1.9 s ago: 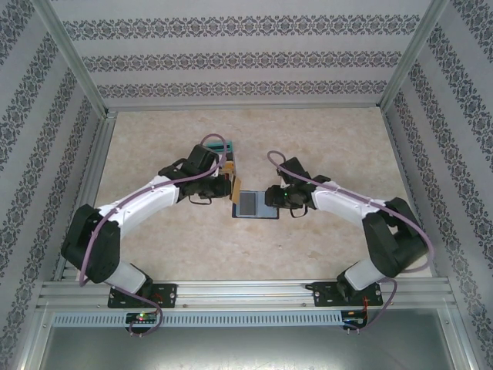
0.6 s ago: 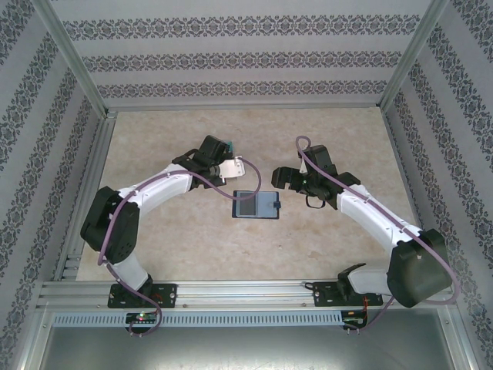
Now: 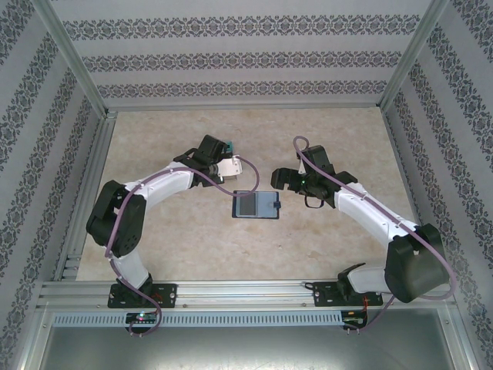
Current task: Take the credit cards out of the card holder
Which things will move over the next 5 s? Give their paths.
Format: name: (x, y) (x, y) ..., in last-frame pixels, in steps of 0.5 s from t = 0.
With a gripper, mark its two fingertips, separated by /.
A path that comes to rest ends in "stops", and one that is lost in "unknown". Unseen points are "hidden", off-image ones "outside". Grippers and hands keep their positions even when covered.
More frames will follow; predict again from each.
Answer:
black credit card: (247, 203) (247, 203) (247, 203) (247, 203) (247, 203) (247, 203) (247, 203) (248, 203) (258, 200) (267, 202) (269, 203)
robot's left gripper: (220, 170)/(220, 170) (218, 167)/(219, 171) (217, 158)/(219, 163) (197, 140)/(221, 157) (196, 185)/(218, 182) (231, 209)/(244, 203) (239, 209)/(252, 203) (243, 208)/(256, 203) (254, 206)/(266, 202) (255, 205)/(267, 201) (253, 200)/(262, 198)
robot's right gripper: (277, 172)/(302, 178) (277, 173)/(301, 179) (277, 173)/(301, 179) (268, 180)/(292, 184) (265, 195)/(276, 196) (270, 202)/(279, 202) (271, 202)/(278, 203) (271, 202)/(278, 203) (271, 202)/(278, 203) (277, 202)/(285, 203) (280, 196)/(285, 197)

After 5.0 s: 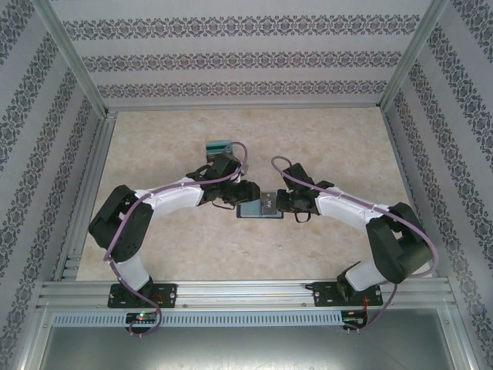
black credit card: (269, 203) (267, 203) (265, 203) (263, 203) (262, 203) (261, 203) (261, 203) (257, 202) (248, 199) (238, 196) hidden
robot's left gripper: (253, 201)/(262, 198) (255, 207)/(261, 205) (255, 208)/(261, 206) (256, 210)/(260, 208) (259, 209)/(262, 208) (259, 209)/(259, 209) (254, 209)/(257, 207) (256, 209)/(258, 208) (253, 206)/(253, 206) (236, 201)/(236, 201) (222, 174)/(222, 174)
robot's right gripper: (280, 196)/(285, 197) (277, 198)/(279, 198) (274, 199)/(274, 199) (272, 199)/(273, 199) (272, 199)/(273, 200) (273, 199)/(273, 200) (272, 200)/(273, 200) (272, 199)/(273, 200) (272, 199)/(273, 199) (272, 199)/(274, 199) (273, 180)/(289, 183)

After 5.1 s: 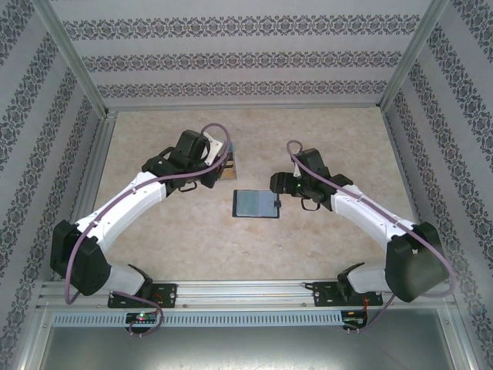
robot's left gripper: (219, 171)/(219, 171) (215, 156)/(215, 157) (219, 157)/(219, 157) (219, 162)/(219, 162) (217, 161)/(217, 162) (218, 161)/(218, 161) (214, 156)/(215, 161) (211, 143)/(215, 150) (190, 134)/(217, 144) (201, 185)/(218, 179) (231, 209)/(243, 204)
robot's right gripper: (275, 176)/(294, 179) (280, 168)/(305, 174) (282, 170)/(307, 176) (280, 173)/(305, 179) (280, 173)/(304, 179) (280, 173)/(304, 179) (280, 173)/(304, 179) (280, 174)/(304, 181) (272, 187)/(293, 191) (270, 200)/(282, 201) (270, 202)/(278, 203)

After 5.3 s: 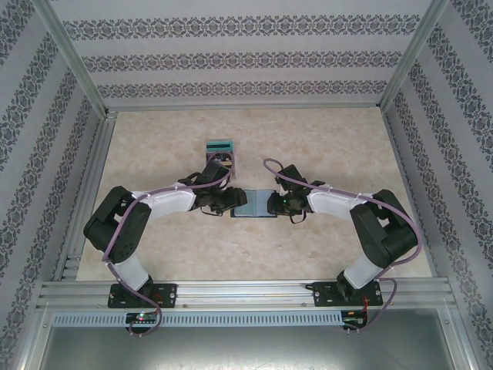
robot's left gripper: (236, 208)/(247, 204) (239, 210)/(251, 206) (251, 207)/(262, 203) (263, 203)/(273, 199) (252, 198)/(261, 196) (231, 203)/(232, 203) (237, 207)/(237, 207) (240, 209)/(240, 209) (240, 209)/(240, 209) (239, 204)/(245, 203) (240, 205)/(245, 203)
robot's right gripper: (270, 202)/(278, 202) (270, 202)/(278, 202) (270, 202)/(278, 202) (275, 198)/(284, 199) (277, 194)/(285, 196) (263, 185)/(269, 187) (257, 192)/(260, 193) (252, 195)/(255, 196) (254, 194)/(259, 195) (270, 192)/(280, 195) (268, 196)/(278, 198)

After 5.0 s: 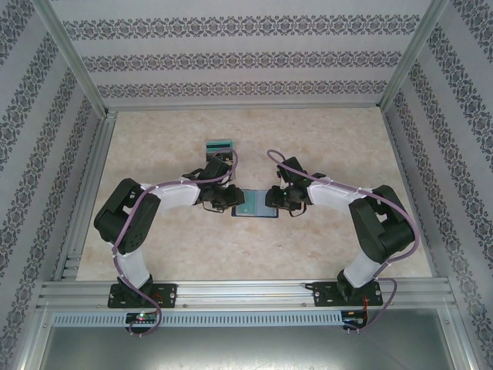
robot's left gripper: (240, 205)/(245, 203) (241, 207)/(246, 205) (246, 206)/(253, 204) (242, 204)/(250, 202) (242, 207)/(249, 205) (251, 204)/(258, 202) (245, 201)/(252, 199) (242, 205)/(249, 203) (242, 208)/(249, 206) (248, 207)/(256, 205) (263, 201)/(270, 199)

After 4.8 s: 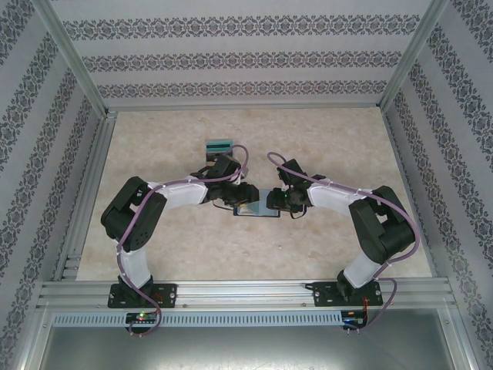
teal credit card: (253, 200) (260, 202) (262, 202) (260, 201) (257, 201) (249, 201) (236, 193) (228, 178) hidden hidden hidden
robot's left gripper: (254, 204)/(261, 201) (266, 199)/(273, 197) (254, 203)/(260, 201) (255, 206)/(260, 204) (256, 206)/(257, 206) (247, 204)/(247, 204) (233, 199)/(233, 199) (221, 171)/(221, 171) (220, 153)/(220, 153) stops
robot's right gripper: (270, 198)/(282, 200) (284, 196)/(294, 199) (272, 194)/(274, 195) (269, 199)/(271, 200) (269, 200)/(270, 200) (269, 200)/(270, 200) (268, 199)/(272, 199) (275, 173)/(293, 177) (280, 167)/(305, 173) (281, 169)/(306, 175) (280, 171)/(305, 177)

